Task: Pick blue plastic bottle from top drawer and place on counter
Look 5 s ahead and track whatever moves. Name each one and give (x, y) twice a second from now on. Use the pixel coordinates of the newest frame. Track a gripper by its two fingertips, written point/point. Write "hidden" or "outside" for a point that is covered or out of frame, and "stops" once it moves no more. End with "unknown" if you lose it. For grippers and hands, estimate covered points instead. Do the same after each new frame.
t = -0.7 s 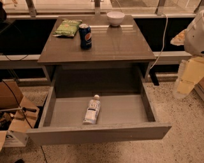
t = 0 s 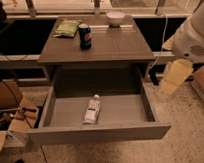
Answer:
robot gripper with yellow fingers: (162, 96)/(163, 47) (139, 95)/(153, 56) (130, 94)/(151, 60) (118, 94)/(140, 64) (106, 94)/(129, 71) (97, 97)/(124, 80) (90, 103)/(122, 92) (85, 108)/(119, 102) (80, 110)/(114, 109) (80, 113)/(109, 112) (87, 113)/(102, 112)

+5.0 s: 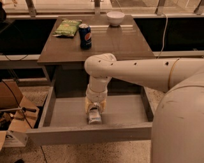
clear plastic bottle with white cap: (94, 111) (97, 104) (101, 98) (110, 88) (131, 74) (143, 60) (136, 49) (131, 43) (128, 44) (125, 45) (123, 45)
robot gripper with yellow fingers: (87, 113)/(102, 112) (91, 105)/(105, 105) (94, 97)/(108, 98) (104, 87)/(116, 88) (126, 74)/(135, 74) (139, 62)/(145, 61) (132, 51)/(139, 51) (127, 44)/(134, 44) (123, 44)/(131, 44) (119, 44)/(128, 44) (115, 45)/(126, 43)

